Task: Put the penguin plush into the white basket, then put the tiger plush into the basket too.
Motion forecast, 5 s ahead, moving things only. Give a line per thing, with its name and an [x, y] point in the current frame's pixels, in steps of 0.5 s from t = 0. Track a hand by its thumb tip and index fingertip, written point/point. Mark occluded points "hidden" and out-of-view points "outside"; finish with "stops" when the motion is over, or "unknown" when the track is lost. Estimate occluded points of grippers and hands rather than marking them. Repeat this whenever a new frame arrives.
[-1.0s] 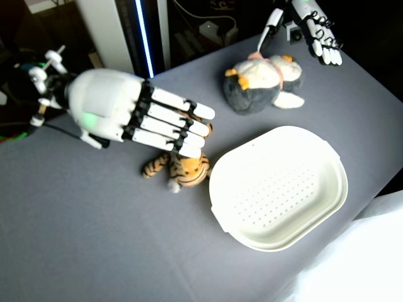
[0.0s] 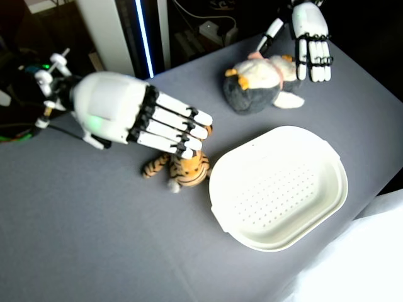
grey and white penguin plush: [263, 83] [265, 78] [267, 73] [305, 77] [308, 112] [305, 131] [318, 144] stops
left robot hand: [164, 113]/[210, 121] [164, 114]/[211, 121] [165, 114]/[212, 121] [164, 116]/[212, 124] [164, 116]/[212, 125] [164, 116]/[212, 125] [163, 112]/[214, 119] [161, 90]/[212, 76] [165, 101]/[206, 97] [171, 108]/[205, 108] [177, 113]/[205, 112]
right robot hand: [258, 53]/[302, 79] [264, 51]/[296, 80] [271, 49]/[290, 82] [308, 46]/[339, 81] [312, 79]/[342, 114] [311, 98]/[338, 134] [309, 112]/[353, 143] [285, 85]/[340, 97] [276, 65]/[341, 63] [274, 60]/[341, 55] [274, 59]/[340, 51]

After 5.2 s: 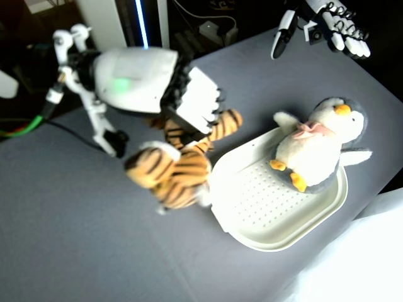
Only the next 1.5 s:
orange striped tiger plush: [181, 153] [249, 184] [264, 195] [264, 195]
left robot hand: [179, 115]/[205, 113] [253, 139]/[282, 140] [240, 133]/[288, 134] [198, 120]/[266, 115]

